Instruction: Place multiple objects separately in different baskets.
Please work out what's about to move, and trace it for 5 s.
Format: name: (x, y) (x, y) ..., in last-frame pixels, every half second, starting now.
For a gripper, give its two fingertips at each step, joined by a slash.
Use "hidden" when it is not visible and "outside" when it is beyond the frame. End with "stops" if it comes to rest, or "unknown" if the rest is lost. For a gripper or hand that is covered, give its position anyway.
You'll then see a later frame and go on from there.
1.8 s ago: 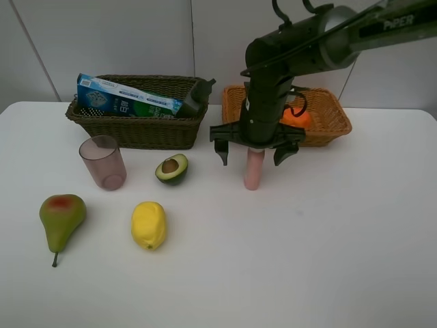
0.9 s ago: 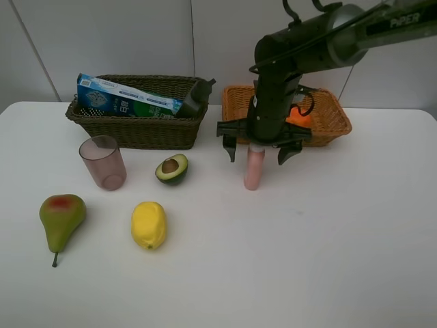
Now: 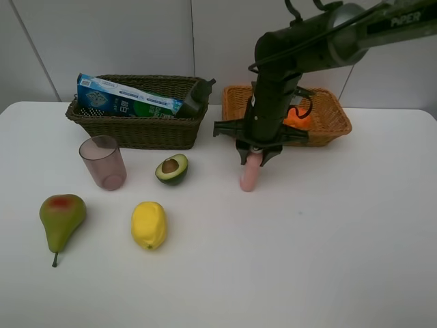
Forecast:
pink bottle with white cap: (251, 169) (233, 136) (214, 106) (197, 83) (183, 66) (186, 82) (188, 80) stops
right gripper: (243, 165)/(262, 166) (224, 131)/(245, 132) (206, 99)/(228, 101) (190, 75)/(211, 79) (176, 58)/(197, 64) (180, 74)/(201, 80) (182, 73)/(203, 77) (183, 73)/(203, 77) (183, 73)/(203, 77) (181, 74)/(205, 78) (174, 76)/(211, 84)

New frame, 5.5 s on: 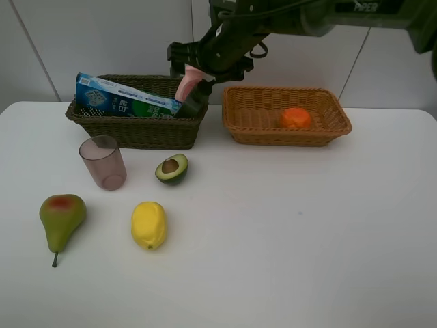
right gripper: (173, 77)/(213, 84) (187, 65)/(236, 64) (240, 59)/(296, 46) (314, 116)/(363, 108) outside outside outside outside outside outside outside

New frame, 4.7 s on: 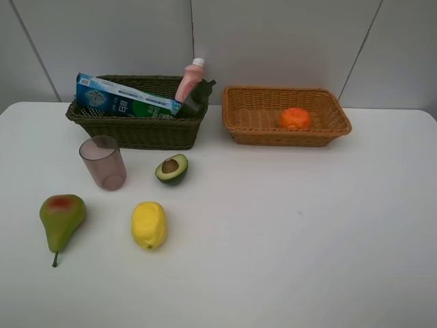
left gripper: outside outside outside outside outside (13, 110)/(60, 115) (35, 131)/(81, 137) (55, 148)/(95, 155) (65, 155)/(99, 160) (75, 158)/(98, 160) (86, 154)/(92, 155)

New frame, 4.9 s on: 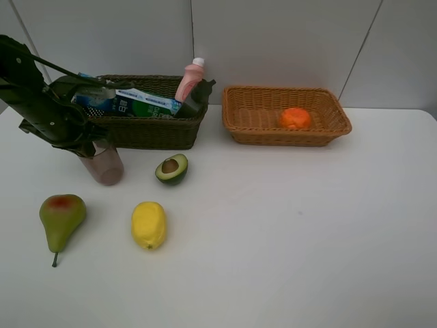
translucent mauve cup: (100, 159) (98, 149) (93, 121) (98, 68) (133, 51) (146, 64) (154, 72) (157, 76) (159, 82) stops
left gripper: (87, 156)/(92, 157) (84, 147)/(91, 147) (77, 116)/(85, 117) (82, 66)/(91, 66) (119, 48)/(125, 47) (135, 62)/(141, 62) (146, 71)/(151, 72) (149, 76)/(154, 76) (151, 81)/(157, 82) (152, 86)/(159, 87) (146, 83)/(158, 84)

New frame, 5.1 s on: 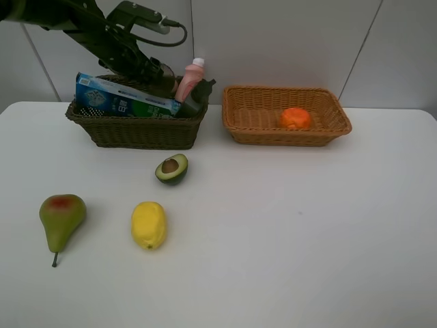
green pear: (62, 221) (62, 221) (62, 221) (62, 221) (62, 221) (64, 221) (67, 222) (67, 223) (68, 222) (67, 206) (86, 167)
left gripper: (145, 82)/(158, 84) (127, 61)/(146, 70) (72, 109)/(112, 113) (30, 163)/(84, 162) (30, 196)/(82, 194) (40, 214)/(90, 213) (44, 221)/(92, 219) (45, 222)/(93, 221) (46, 221)/(94, 220) (44, 207)/(93, 207) (65, 167)/(112, 172)

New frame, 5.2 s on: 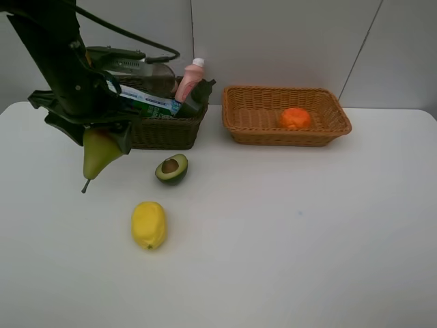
green pear: (101, 147) (163, 116) (225, 85) (245, 86) (265, 87) (266, 95) (269, 101) (272, 106) stops
left gripper: (81, 145)/(127, 153) (143, 112)/(188, 123) (206, 79)/(249, 92) (229, 81)/(265, 91) (253, 82)/(281, 90) (253, 90)/(279, 98) (252, 92)/(278, 102) (252, 95)/(277, 106) (255, 85)/(283, 100) (251, 71)/(289, 93) (257, 79)/(298, 105)

